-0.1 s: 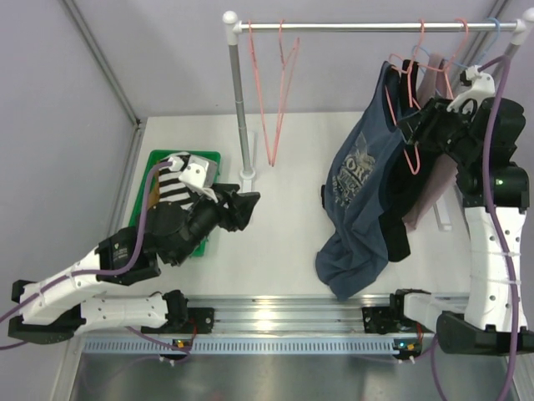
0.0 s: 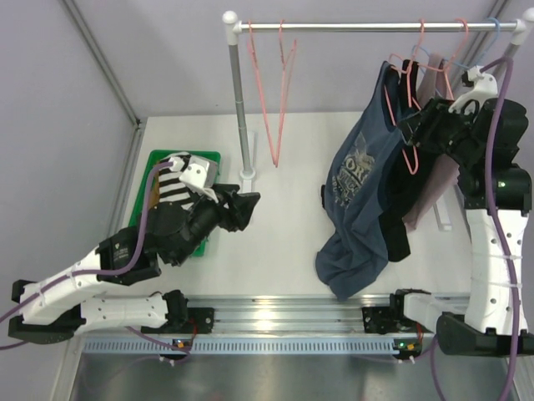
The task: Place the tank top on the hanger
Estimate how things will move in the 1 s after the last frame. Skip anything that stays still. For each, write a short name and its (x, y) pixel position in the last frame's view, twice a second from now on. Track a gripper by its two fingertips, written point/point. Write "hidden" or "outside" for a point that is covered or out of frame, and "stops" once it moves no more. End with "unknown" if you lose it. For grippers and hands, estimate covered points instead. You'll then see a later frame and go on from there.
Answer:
robot's right gripper: (400, 122)/(417, 124) (408, 119)/(435, 119) (323, 184)/(345, 177)

